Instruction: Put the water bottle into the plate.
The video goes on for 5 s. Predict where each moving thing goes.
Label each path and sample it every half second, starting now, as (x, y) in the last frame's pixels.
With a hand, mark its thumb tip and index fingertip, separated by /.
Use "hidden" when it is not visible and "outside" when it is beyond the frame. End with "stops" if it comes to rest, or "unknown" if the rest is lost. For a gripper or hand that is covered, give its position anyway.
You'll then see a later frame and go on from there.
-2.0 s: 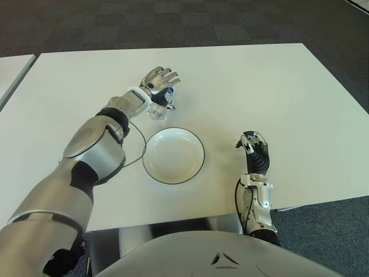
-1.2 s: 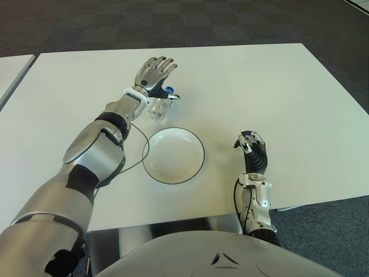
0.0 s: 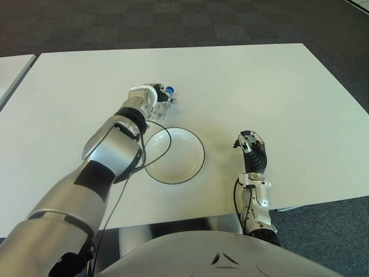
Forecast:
clear water bottle with blue cap: (161, 105) (159, 111) (159, 116) (158, 116) (156, 114) (148, 111) (147, 113) (146, 113) (145, 114) (142, 112) (140, 108)
left robot hand: (174, 100)/(163, 87) (175, 110)/(165, 95) (176, 119)/(165, 100) (175, 121)/(163, 102) (173, 123)/(160, 103) (163, 122)/(153, 98) (162, 122)/(151, 101) (162, 122)/(151, 101) (162, 121)/(150, 102) (159, 117)/(145, 99) (157, 111)/(143, 95)
right robot hand: (240, 136)/(242, 133) (240, 136)/(241, 133) (240, 136)/(242, 133) (242, 137)/(244, 133) (244, 137)/(246, 134) stops

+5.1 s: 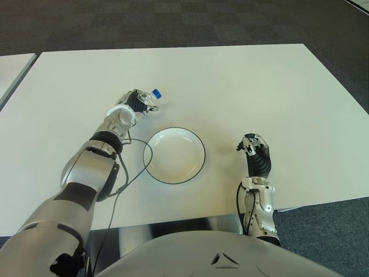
clear water bottle with blue cap: (140, 107) (147, 99) (154, 92) (157, 103) (163, 131) (167, 151) (169, 155) (170, 157) (171, 157) (171, 155) (173, 149)
left robot hand: (157, 109)/(144, 93) (165, 107)/(155, 85) (172, 104)/(166, 76) (174, 120)/(172, 87) (172, 151)/(178, 119) (168, 173)/(182, 143) (168, 176)/(187, 149) (170, 175)/(196, 151) (172, 173)/(202, 152) (174, 174)/(203, 150) (178, 176)/(205, 146)

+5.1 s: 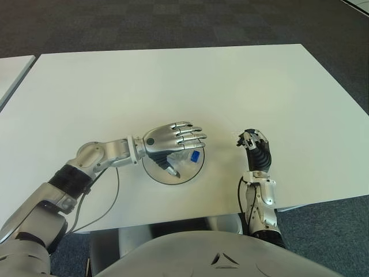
left robot hand: (179, 177)/(205, 145) (186, 164)/(207, 129) (193, 144)/(208, 105) (188, 100)/(186, 58) (169, 101)/(158, 72) (157, 114)/(144, 93) (150, 124)/(138, 107) (148, 127)/(137, 111) (145, 129)/(136, 115) (145, 130)/(137, 117) (144, 131)/(136, 119)
right robot hand: (246, 134)/(245, 130) (244, 135)/(240, 132) (242, 134)/(236, 132) (240, 130)/(233, 128) (239, 124)/(232, 122) (236, 118)/(229, 117) (237, 115)/(231, 114) (236, 113)/(230, 111) (235, 110)/(228, 109) (232, 110)/(226, 109) (230, 112)/(224, 112)

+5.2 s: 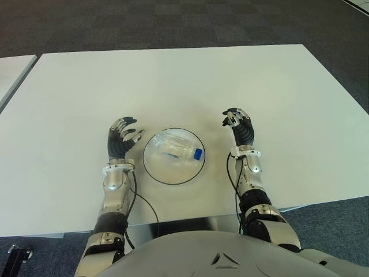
left robot hand: (144, 131)/(136, 120) (143, 130)/(136, 121) (143, 130)/(137, 122) (142, 131)/(136, 123) (140, 132)/(134, 125) (139, 133)/(132, 126) (137, 132)/(133, 127) stops
right robot hand: (229, 113)/(223, 113) (228, 115)/(221, 115) (226, 115)/(219, 115) (225, 115)/(218, 115) (224, 115)/(217, 114) (224, 115)/(217, 114) (222, 115)/(215, 114) (220, 116)/(213, 115) (217, 117)/(211, 117) (215, 119)/(209, 119) (215, 119)/(210, 119)

